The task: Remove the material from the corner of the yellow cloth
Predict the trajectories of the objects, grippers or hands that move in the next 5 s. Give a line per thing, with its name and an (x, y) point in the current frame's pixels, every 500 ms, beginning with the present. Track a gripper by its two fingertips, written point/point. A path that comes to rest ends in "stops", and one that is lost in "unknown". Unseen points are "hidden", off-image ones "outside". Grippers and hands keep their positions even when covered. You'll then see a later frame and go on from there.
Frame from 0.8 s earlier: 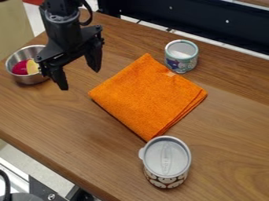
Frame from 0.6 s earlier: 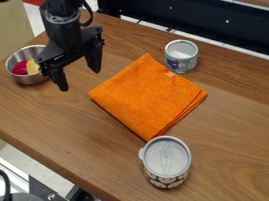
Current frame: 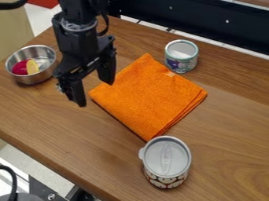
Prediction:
mushroom can with gray lid: (166, 162) (166, 162) (166, 162) (166, 162) (166, 162) (164, 163) (162, 164) (149, 167) (139, 167) (132, 165) (125, 160)
black robot gripper: (82, 106)/(110, 84) (122, 123)/(142, 96) (169, 138)/(177, 107) (202, 154)/(202, 120) (217, 168)/(214, 132) (211, 176)/(208, 140) (198, 183)/(196, 146) (182, 187)/(182, 149) (167, 191)/(172, 153) (156, 192)/(170, 155) (142, 187)/(161, 153)

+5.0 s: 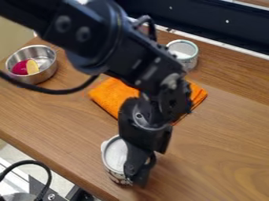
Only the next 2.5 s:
mushroom can with gray lid: (125, 160) (109, 152) (87, 138) (82, 132) (76, 127) (74, 125)
black robot gripper: (142, 187)/(161, 153) (124, 180)/(145, 148) (100, 165)/(121, 135) (90, 147)/(111, 119) (80, 129)/(102, 104) (86, 115)/(107, 89)

